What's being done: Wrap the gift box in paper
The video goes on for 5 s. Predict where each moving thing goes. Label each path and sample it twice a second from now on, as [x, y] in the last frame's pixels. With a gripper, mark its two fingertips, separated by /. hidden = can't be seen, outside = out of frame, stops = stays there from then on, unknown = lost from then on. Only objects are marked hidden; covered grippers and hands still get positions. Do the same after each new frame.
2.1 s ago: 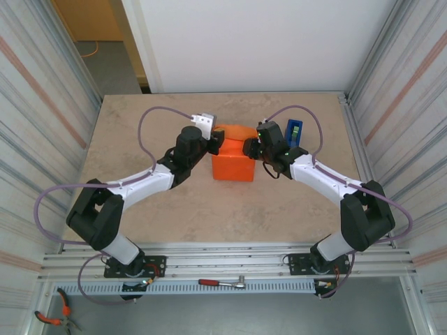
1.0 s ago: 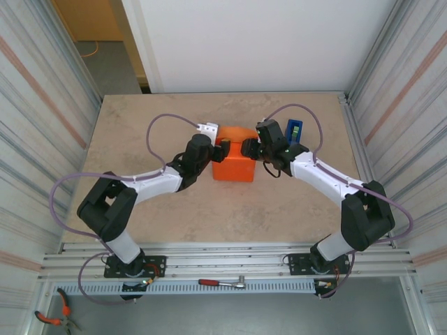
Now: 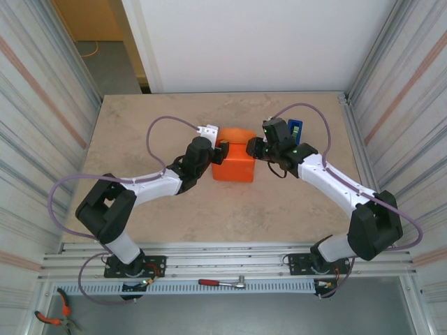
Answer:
gift box in orange wrapping paper: [234, 156] [234, 157] [234, 155] [232, 154] [229, 159] [225, 164] [223, 164] stops
robot's left gripper: [211, 138]/[224, 141] [210, 140]/[224, 143] [209, 141]/[222, 144] [214, 136]/[221, 138] [215, 138]/[216, 138] [208, 151]/[208, 151] [195, 148]/[214, 151] [174, 137]/[199, 138] [195, 151]/[210, 153] [201, 151]/[205, 152] [203, 142]/[204, 142]
robot's right gripper: [250, 146]/[257, 148] [245, 150]/[254, 152] [246, 148]/[254, 151] [248, 145]/[254, 147] [246, 146]/[251, 147] [241, 158]/[245, 158] [240, 158]/[242, 158] stops

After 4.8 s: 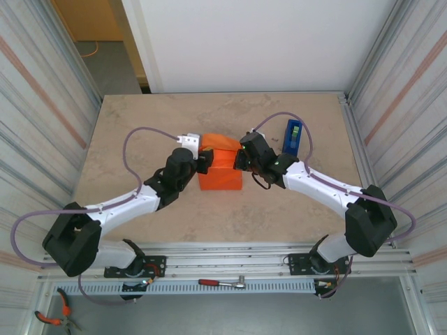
robot's left gripper: [198, 146]/[209, 148] [203, 142]/[204, 143] [184, 133]/[209, 136] [187, 146]/[212, 149] [186, 147]/[209, 149] [187, 147]/[209, 149] [187, 148]/[209, 149] [187, 148]/[209, 149] [187, 148]/[209, 149] [175, 138]/[200, 140] [180, 139]/[200, 142]
robot's right gripper: [239, 157]/[240, 157] [239, 157]/[240, 157] [239, 157]/[240, 157] [238, 157]/[238, 157] [230, 159]/[250, 162] [231, 151]/[256, 153] [232, 153]/[250, 154] [234, 153]/[242, 153] [229, 155]/[245, 154] stops

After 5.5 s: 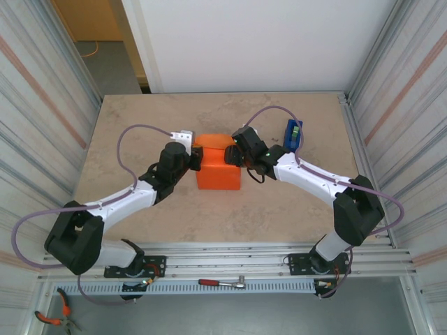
gift box in orange wrapping paper: [218, 163] [218, 163] [218, 163] [218, 163] [218, 163] [218, 163] [217, 162] [216, 162] [219, 165] [218, 171] [218, 172]
robot's left gripper: [194, 146]/[200, 147] [196, 141]/[202, 142] [198, 139]/[200, 139] [186, 140]/[204, 143] [191, 147]/[208, 150] [191, 147]/[205, 148] [193, 147]/[204, 148] [199, 144]/[199, 144] [201, 144]/[202, 144] [200, 156]/[200, 156] [200, 157]/[200, 157]
robot's right gripper: [229, 154]/[242, 156] [229, 155]/[242, 156] [228, 155]/[241, 156] [228, 155]/[241, 156] [228, 155]/[241, 156] [229, 157]/[244, 157] [232, 155]/[238, 156] [235, 152]/[235, 152] [238, 154]/[239, 154] [233, 164]/[247, 165] [229, 164]/[248, 166]

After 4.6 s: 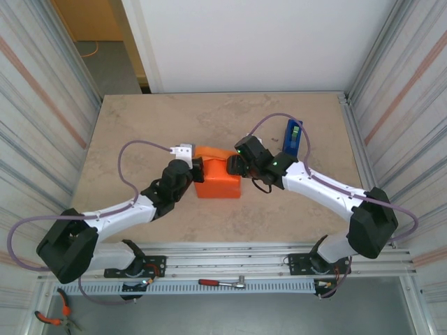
robot's left gripper: [200, 157]/[200, 157] [199, 157]/[200, 157] [195, 152]/[203, 153] [182, 149]/[198, 150] [192, 155]/[209, 157] [193, 154]/[209, 155] [193, 154]/[208, 155] [193, 155]/[208, 156] [191, 155]/[207, 156] [180, 145]/[196, 147] [191, 151]/[199, 152]

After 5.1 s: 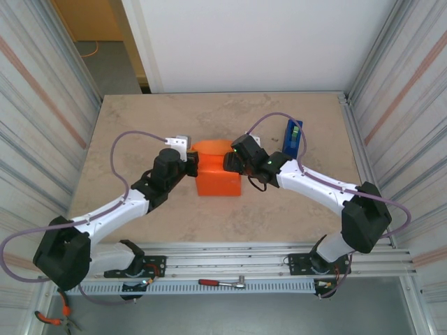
robot's left gripper: [195, 151]/[196, 152] [194, 149]/[210, 153] [199, 154]/[214, 157] [198, 156]/[212, 158] [197, 156]/[211, 158] [197, 156]/[211, 157] [197, 155]/[211, 157] [197, 156]/[211, 157] [172, 135]/[186, 134] [182, 148]/[185, 148] [200, 154]/[201, 154]
robot's right gripper: [229, 161]/[247, 163] [229, 161]/[246, 164] [229, 163]/[246, 165] [261, 154]/[269, 159] [249, 160]/[249, 160] [238, 158]/[238, 159] [231, 162]/[232, 162] [229, 165]/[230, 165] stops

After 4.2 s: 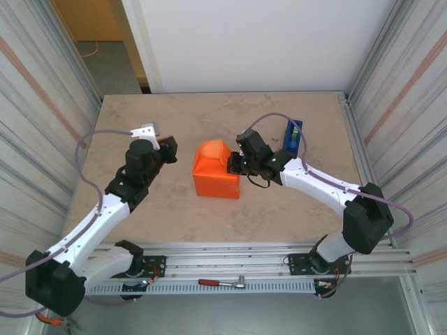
robot's left gripper: [169, 138]/[173, 137] [188, 152]/[190, 152] [204, 156]/[206, 156] [212, 160]/[214, 160] [211, 159]/[220, 159] stops
robot's right gripper: [229, 165]/[230, 165] [229, 165]/[229, 165] [229, 165]/[229, 165] [229, 165]/[229, 165] [228, 164]/[229, 165] [228, 165]/[228, 165] [228, 165]/[228, 165] [242, 153]/[243, 153] [232, 144]/[232, 145] [220, 155]/[221, 155] [224, 156]/[224, 156]

